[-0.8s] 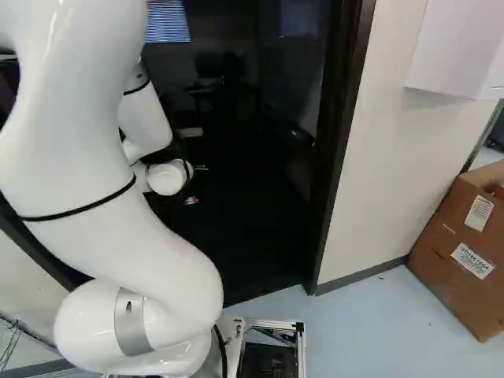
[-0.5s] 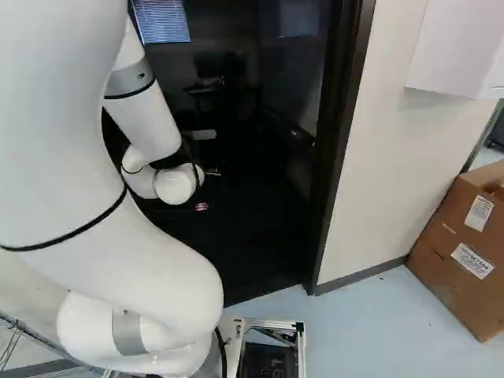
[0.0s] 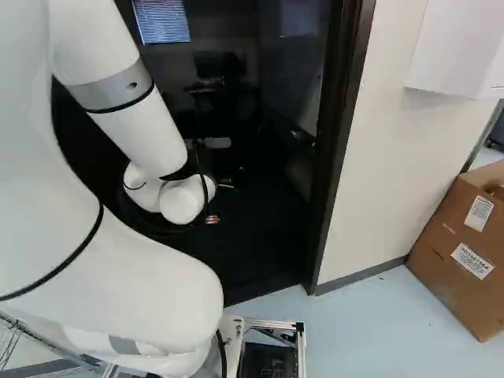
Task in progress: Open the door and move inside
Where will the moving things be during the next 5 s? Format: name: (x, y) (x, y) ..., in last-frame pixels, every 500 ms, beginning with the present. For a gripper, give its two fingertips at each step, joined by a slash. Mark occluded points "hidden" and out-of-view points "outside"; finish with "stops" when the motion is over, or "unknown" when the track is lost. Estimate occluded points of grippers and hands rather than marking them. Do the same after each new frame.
dark door with metal lever handle: (80, 126) (79, 126) (77, 128) (76, 130) (74, 134) (72, 142) (76, 154) (80, 163) (86, 173) (91, 182) (89, 190)
black robot gripper: (213, 154)/(245, 154) (217, 161)/(253, 161) stops

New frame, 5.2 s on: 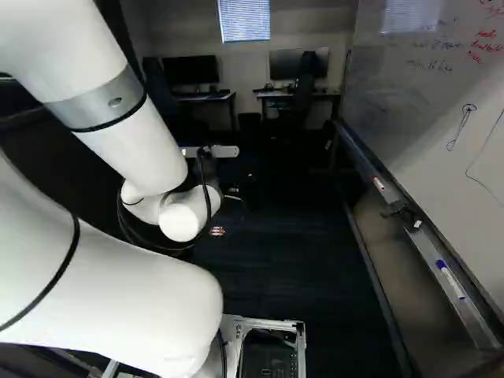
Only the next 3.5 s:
dark door with metal lever handle: (87, 193) (80, 199) (72, 208) (64, 220) (56, 238) (48, 266) (43, 295) (41, 309)

